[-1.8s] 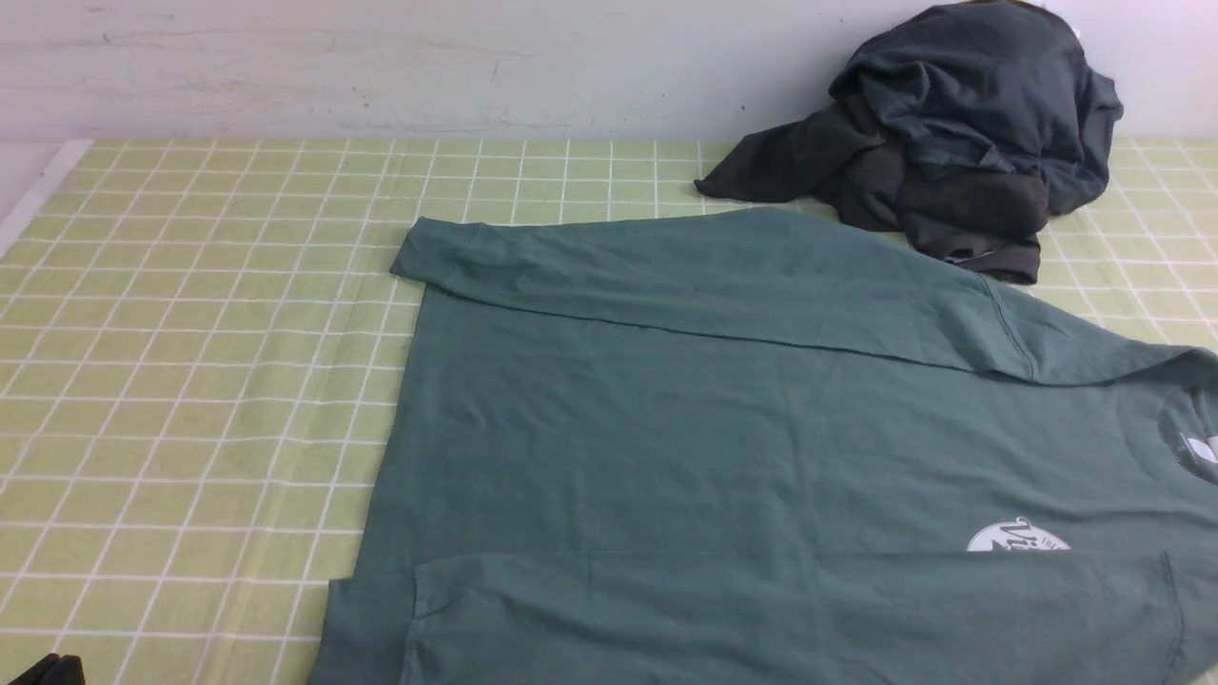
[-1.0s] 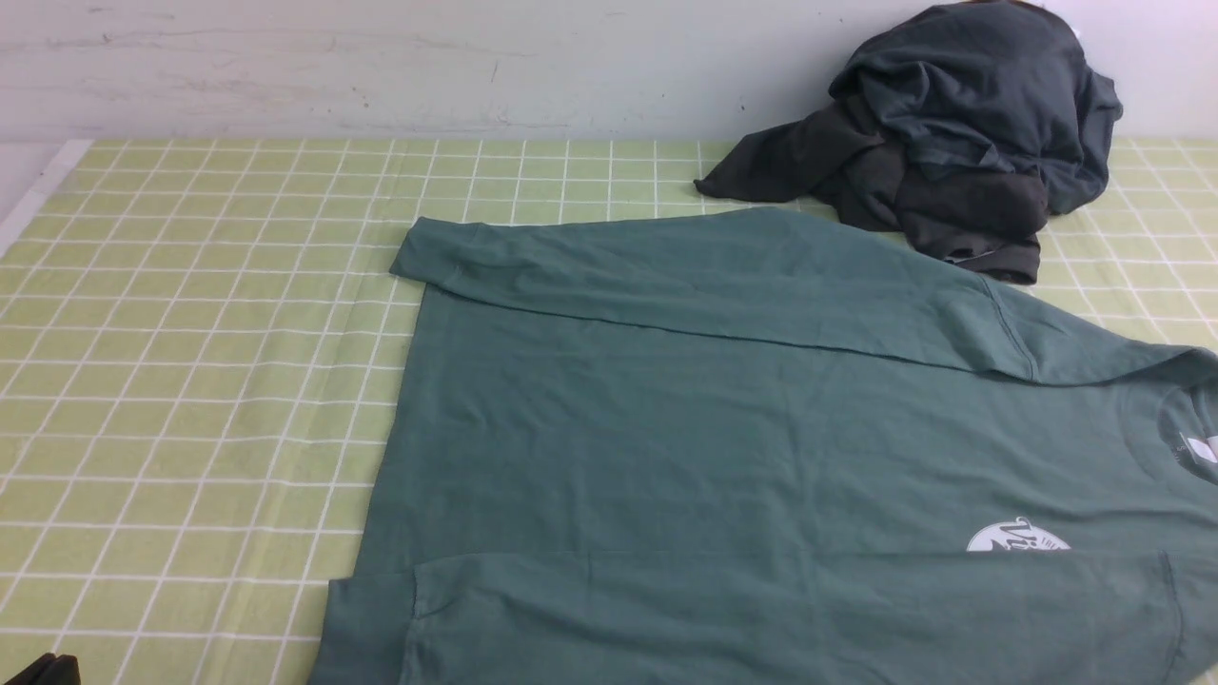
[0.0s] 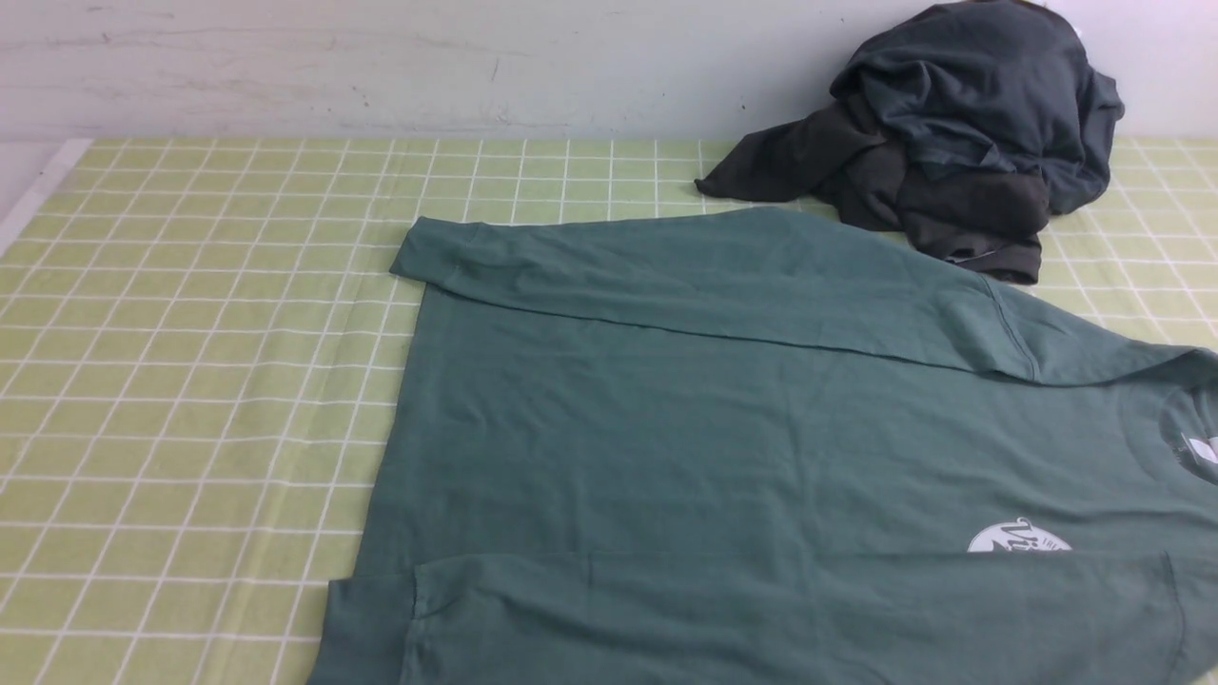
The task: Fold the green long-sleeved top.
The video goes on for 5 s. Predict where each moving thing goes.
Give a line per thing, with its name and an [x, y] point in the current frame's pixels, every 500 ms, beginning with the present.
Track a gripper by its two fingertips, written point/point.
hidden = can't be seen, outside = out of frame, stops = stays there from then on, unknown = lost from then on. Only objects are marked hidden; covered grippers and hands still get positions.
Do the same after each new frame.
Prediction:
robot's left gripper: outside [127, 413]/[127, 413] [321, 623]/[335, 624] [328, 590]/[360, 594] [374, 429]/[374, 429] [408, 295]/[412, 297] [404, 242]/[442, 244] [419, 234]/[421, 234] [373, 306]/[376, 307] [294, 576]/[345, 611] outside
robot's right gripper: outside outside [1085, 604]/[1085, 604] [1058, 606]/[1058, 606] [1055, 604]/[1055, 604] [1056, 602]/[1056, 602] [1060, 588]/[1060, 588] [1059, 588]/[1059, 588] [1055, 604]/[1055, 604] [1023, 628]/[1023, 628] [999, 617]/[999, 617]

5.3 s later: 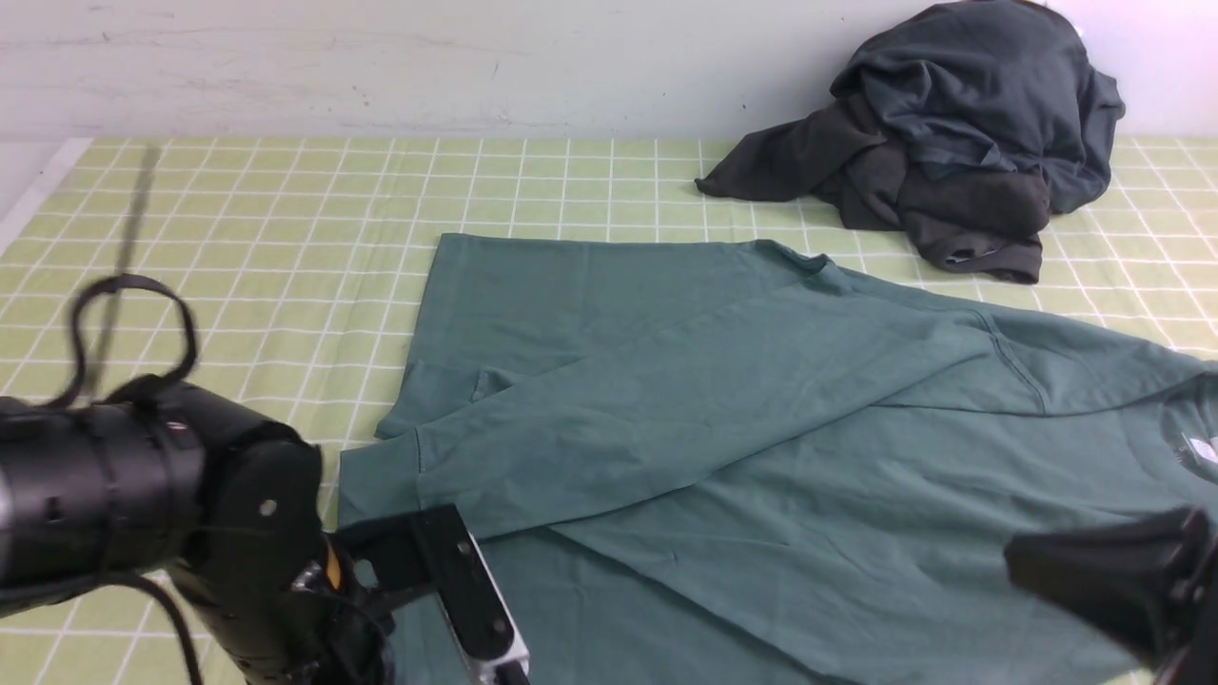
green long-sleeved top: [773, 485] [773, 487] [771, 489] [770, 488] [759, 458] [737, 358] [756, 365] [756, 365] [752, 363] [749, 360] [763, 354]
robot's left gripper: outside [336, 680]/[337, 682] outside outside [359, 537]/[361, 539] [395, 209]/[396, 209] [392, 239]/[436, 250] [458, 204]/[485, 209] [271, 373]/[292, 384] [103, 589]/[124, 599] [142, 638]/[152, 643]
robot's right gripper: [1019, 555]/[1019, 555] [1099, 595]/[1104, 556] [1150, 679]/[1134, 628] [1114, 653]/[1112, 645] [1106, 568]/[1107, 565] [998, 260]/[1000, 258] [976, 280]/[1001, 268] [775, 332]/[775, 332] [942, 208]/[961, 204] [1174, 393]/outside [1176, 431]/[1209, 435]

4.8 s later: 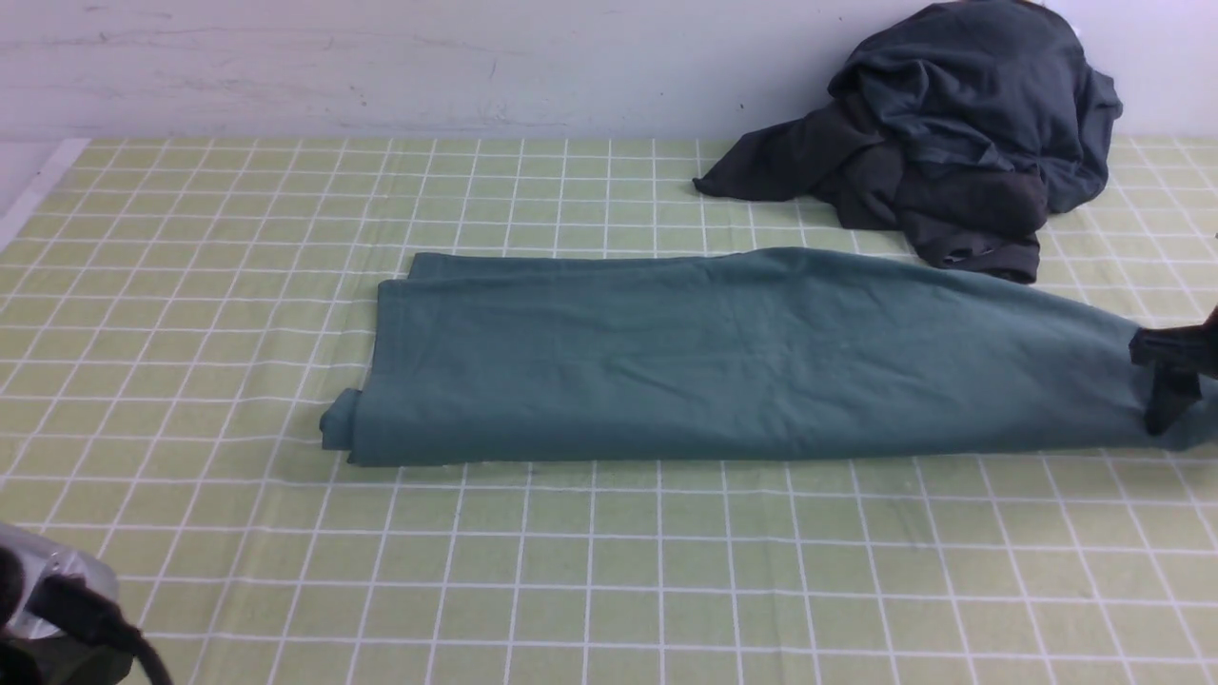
green long-sleeved top: [748, 360] [786, 345] [747, 348] [673, 363] stops
robot's left gripper: [103, 647]/[114, 652] [172, 628]/[181, 632] [183, 624]/[193, 628] [182, 637]/[192, 640] [186, 612]/[195, 615] [187, 606]/[196, 610] [188, 597]/[197, 600] [188, 597]/[197, 601] [187, 602]/[196, 606] stops
robot's right gripper: [1159, 432]/outside outside [799, 87]/[804, 86] [503, 299]/[536, 286] [523, 281]/[536, 275] [451, 383]/[451, 383] [895, 39]/[895, 39] [1119, 367]/[1119, 366] outside outside outside

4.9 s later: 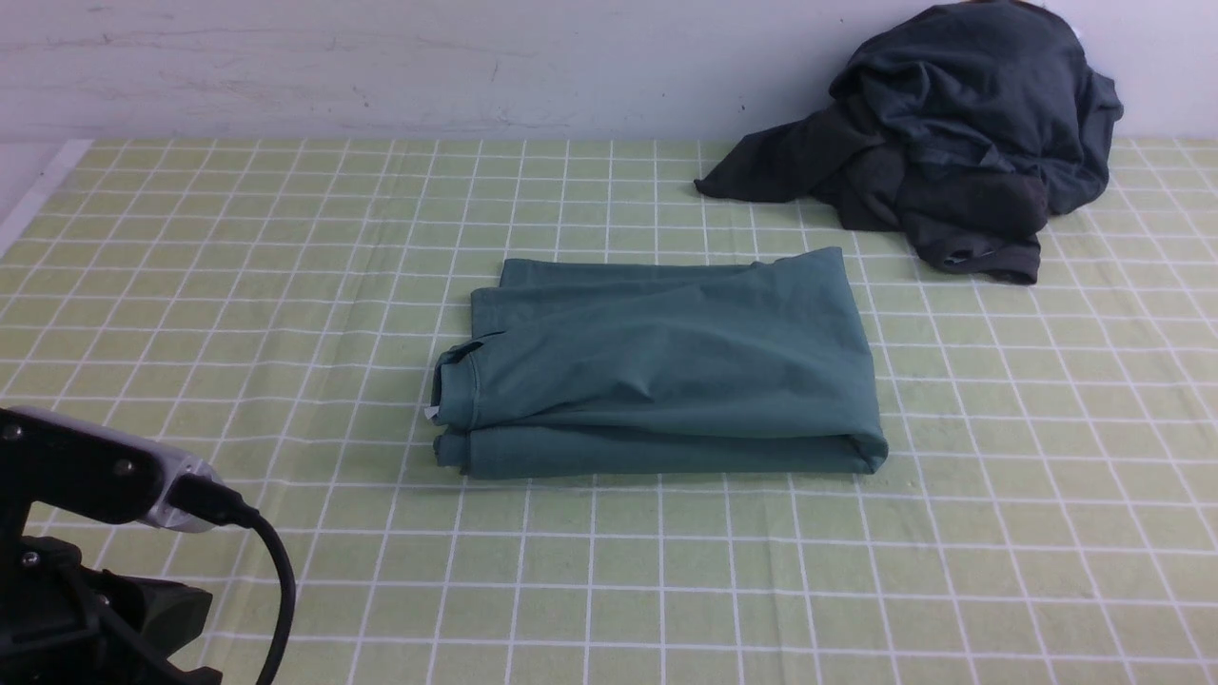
robot's left gripper: [186, 609]/[195, 613] [186, 609]/[195, 613] [186, 609]/[195, 613] [186, 609]/[195, 613] [186, 609]/[195, 613] [178, 632]/[188, 636] [76, 674]/[87, 680] [32, 609]/[44, 611] outside stops

